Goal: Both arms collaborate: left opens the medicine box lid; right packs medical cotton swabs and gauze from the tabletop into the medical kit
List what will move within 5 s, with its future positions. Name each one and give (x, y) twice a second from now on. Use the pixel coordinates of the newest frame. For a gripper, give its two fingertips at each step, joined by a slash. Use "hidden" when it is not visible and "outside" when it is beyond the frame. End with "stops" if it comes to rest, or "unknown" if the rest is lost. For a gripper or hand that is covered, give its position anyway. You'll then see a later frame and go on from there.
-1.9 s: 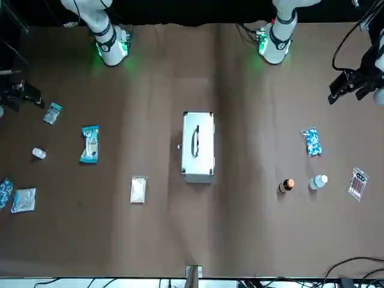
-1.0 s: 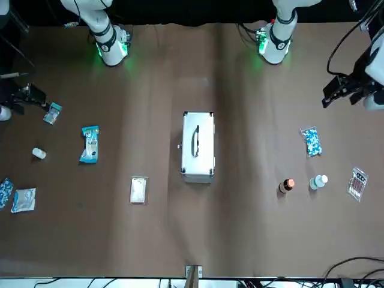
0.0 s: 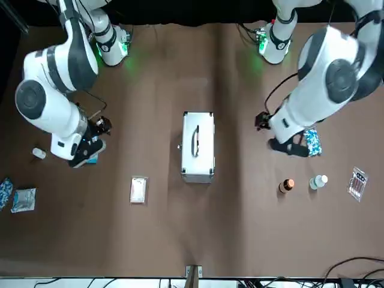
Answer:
left gripper: (110, 132)/(95, 143) (123, 136)/(109, 150) (132, 135)/(120, 155) (145, 137)/(139, 160) (162, 142)/(164, 166) (172, 143)/(176, 166) (177, 143)/(180, 162) (179, 140)/(181, 155) (180, 138)/(182, 153) (182, 140)/(182, 151) (183, 141)/(183, 151)
right gripper: (257, 130)/(278, 129) (222, 133)/(241, 133) (198, 134)/(215, 135) (191, 135)/(207, 136) (191, 137)/(205, 137) (192, 138)/(203, 138) (194, 139)/(201, 139) (195, 139)/(200, 139) (196, 138)/(200, 138) (200, 136)/(204, 136) (205, 135)/(210, 135)

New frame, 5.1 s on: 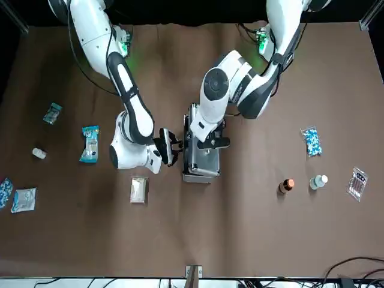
silver metal medicine box: (201, 145) (202, 144) (202, 144) (203, 144) (206, 144) stops
left gripper: (183, 142)/(183, 151) (183, 142)/(183, 151) (183, 142)/(183, 151) (183, 142)/(183, 151) (183, 142)/(183, 151) (183, 142)/(183, 151) (182, 141)/(183, 151) (180, 138)/(182, 152) (178, 137)/(181, 156) (171, 141)/(175, 163) (159, 147)/(163, 172)
right gripper: (207, 134)/(212, 134) (212, 135)/(217, 135) (218, 136)/(223, 136) (225, 139)/(230, 139) (231, 142)/(237, 142) (236, 146)/(245, 146) (251, 148)/(266, 147) (277, 145)/(298, 143) (296, 142)/(319, 139) (321, 130)/(348, 129) (330, 123)/(359, 122)

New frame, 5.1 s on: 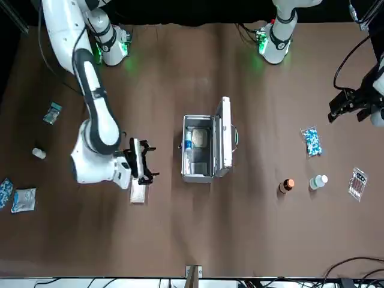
left gripper: (156, 149)/(160, 174) (135, 152)/(134, 182) (119, 150)/(111, 178) (104, 148)/(89, 174) (91, 146)/(72, 165) (79, 145)/(57, 155) (78, 145)/(60, 150) (79, 144)/(64, 146) (88, 144)/(74, 145) (93, 146)/(80, 146) (95, 146)/(84, 147)
right gripper: (331, 122)/(359, 121) (325, 117)/(354, 117) (324, 116)/(353, 115) (324, 114)/(353, 114) (324, 115)/(353, 115) (323, 115)/(353, 115) (325, 114)/(354, 114) (327, 113)/(356, 113) (328, 115)/(358, 115) stops

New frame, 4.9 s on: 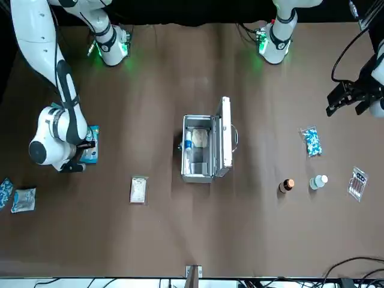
blue and white cotton swab packet: (90, 145) (90, 148) (91, 151) (120, 152) (162, 150) (192, 148) (197, 155) stops
left gripper: (95, 146)/(83, 146) (95, 148)/(87, 148) (96, 150)/(91, 151) (125, 150)/(121, 152) (165, 146)/(162, 148) (196, 142)/(193, 144) (196, 145)/(188, 145) (169, 166)/(155, 166) (140, 183)/(126, 184) (143, 189)/(129, 189) (146, 188)/(133, 188)

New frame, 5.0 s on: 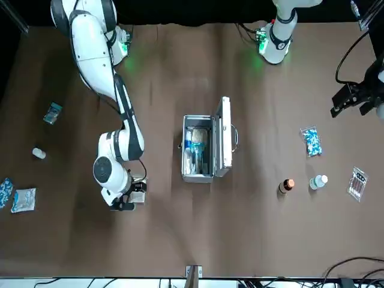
white gauze in clear packet: (139, 190) (139, 190) (138, 191) (151, 181) (164, 170) (184, 155) (192, 148) (192, 151) (191, 154) stops
left gripper: (146, 188)/(133, 188) (147, 190)/(134, 190) (145, 191)/(137, 190) (158, 180)/(152, 179) (171, 169)/(166, 168) (189, 154)/(183, 152) (200, 145)/(190, 144) (202, 145)/(188, 143) (170, 157)/(151, 155) (107, 159)/(85, 158) (68, 146)/(46, 146)

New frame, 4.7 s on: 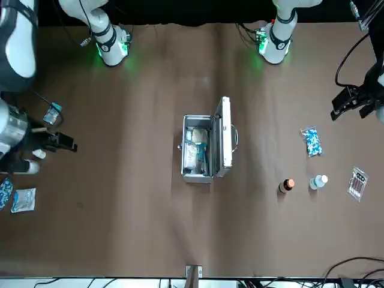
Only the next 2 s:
left gripper: (77, 151)/(54, 151) (61, 142)/(38, 142) (53, 137)/(29, 137) (45, 133)/(19, 132) (37, 129)/(10, 128)

